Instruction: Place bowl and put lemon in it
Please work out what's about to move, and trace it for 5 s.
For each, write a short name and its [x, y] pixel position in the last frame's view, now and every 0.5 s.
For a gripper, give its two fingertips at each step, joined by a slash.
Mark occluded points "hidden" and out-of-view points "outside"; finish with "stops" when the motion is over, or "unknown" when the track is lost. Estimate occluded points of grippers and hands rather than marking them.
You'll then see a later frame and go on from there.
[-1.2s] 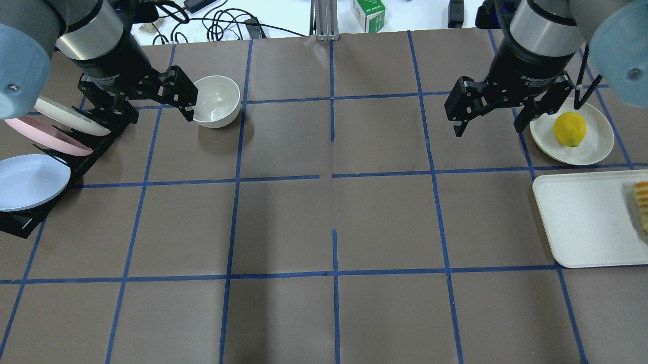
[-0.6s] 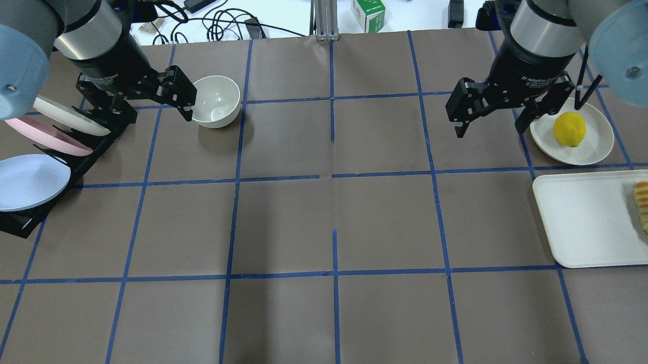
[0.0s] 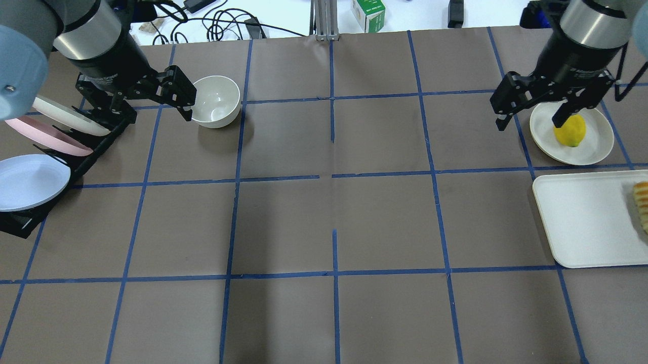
white bowl: [213, 101] [213, 101] [213, 101] [213, 101] [213, 101] [213, 101] [211, 102] [215, 100] [283, 105] [309, 120] [318, 138]
yellow lemon: [569, 129] [569, 129] [569, 129] [569, 129] [569, 129] [571, 130] [575, 128] [579, 116] [573, 107] [539, 106] [496, 108]
robot's left gripper: [138, 119]/[188, 116] [139, 119]/[189, 117] [146, 102]/[194, 100] [159, 88]/[198, 86] [159, 90]/[190, 88] [171, 104]/[199, 103] [186, 109]/[192, 108] [192, 105]/[192, 105] [261, 107]/[261, 107] [294, 143]/[294, 143] [306, 160]/[306, 160]
robot's right gripper: [500, 127]/[552, 125] [547, 119]/[600, 118] [563, 116]/[609, 111] [565, 119]/[604, 110] [566, 132]/[601, 123] [560, 138]/[593, 131] [566, 136]/[588, 133] [567, 122]/[591, 120] [561, 113]/[586, 112] [524, 108]/[550, 107] [469, 110]/[494, 109]

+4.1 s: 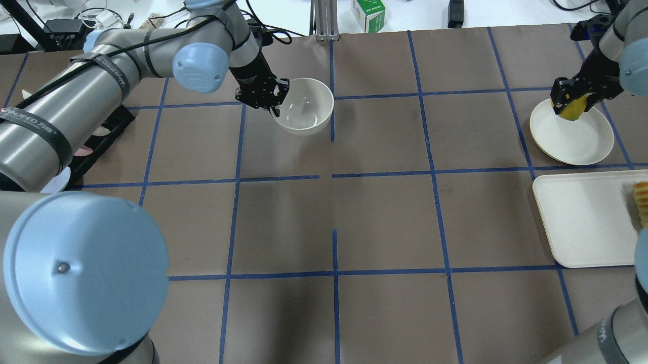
white bowl: [303, 106] [312, 125] [320, 143] [326, 157] stops
yellow lemon: [571, 105] [528, 107] [486, 108] [451, 109] [443, 109] [409, 112] [358, 134] [324, 154] [325, 159] [326, 163] [326, 164]
robot's left gripper: [277, 115]/[277, 115] [301, 148]/[301, 148] [301, 163]/[301, 163] [297, 159]/[299, 159] [269, 145]/[302, 140] [198, 121]/[243, 121] [144, 103]/[193, 103] [140, 107]/[190, 107] [138, 107]/[188, 107] [134, 102]/[184, 102] [132, 101]/[183, 101]
robot's right gripper: [556, 111]/[581, 109] [511, 109]/[537, 108] [457, 111]/[483, 111] [437, 116]/[462, 116] [429, 116]/[455, 115] [398, 117]/[423, 118] [335, 137]/[358, 139] [310, 162]/[332, 165] [314, 167]/[337, 169] [315, 157]/[351, 159] [346, 126]/[387, 131]

